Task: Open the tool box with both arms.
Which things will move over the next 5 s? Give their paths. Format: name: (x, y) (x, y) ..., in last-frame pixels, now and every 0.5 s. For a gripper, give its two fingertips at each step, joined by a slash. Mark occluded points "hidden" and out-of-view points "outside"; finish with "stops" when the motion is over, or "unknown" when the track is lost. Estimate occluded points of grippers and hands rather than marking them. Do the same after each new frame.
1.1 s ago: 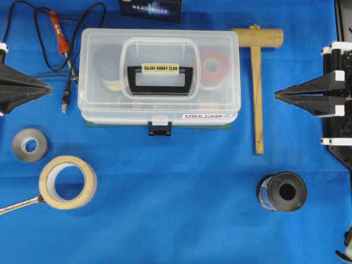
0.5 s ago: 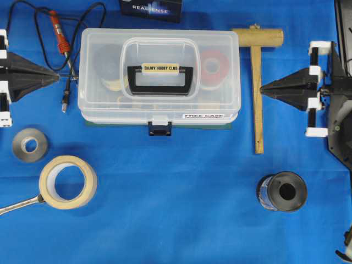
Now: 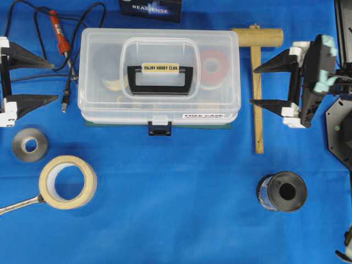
clear plastic tool box lid: (159, 73) (159, 73) (160, 72) (161, 69) (161, 60) (160, 48) (160, 29) (161, 14) stops
robot's left gripper: (52, 63)/(58, 100) (70, 65)/(78, 99) (76, 63)/(84, 98) (76, 60)/(84, 94) (72, 49)/(82, 84) (62, 19)/(77, 53) outside/(75, 28) outside/(79, 7) outside outside outside/(70, 7)
robot's right gripper: (251, 104)/(258, 68) (243, 102)/(250, 68) (240, 99)/(248, 64) (241, 94)/(250, 59) (245, 83)/(255, 47) (246, 58)/(260, 23) (245, 35)/(263, 2) (245, 14)/outside outside outside (268, 2)/outside

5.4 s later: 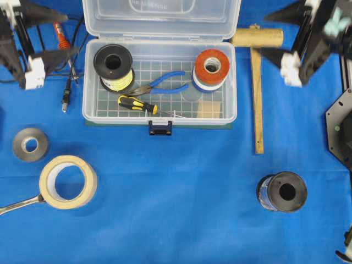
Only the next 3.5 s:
robot's left gripper: (65, 14)/(80, 51) (77, 65)/(80, 105) (57, 73)/(59, 113) (48, 84)/(48, 123) stops
robot's right gripper: (253, 50)/(269, 17) (247, 105)/(252, 67) (269, 111)/(274, 74) (276, 116)/(280, 81) (275, 120)/(279, 85) stops

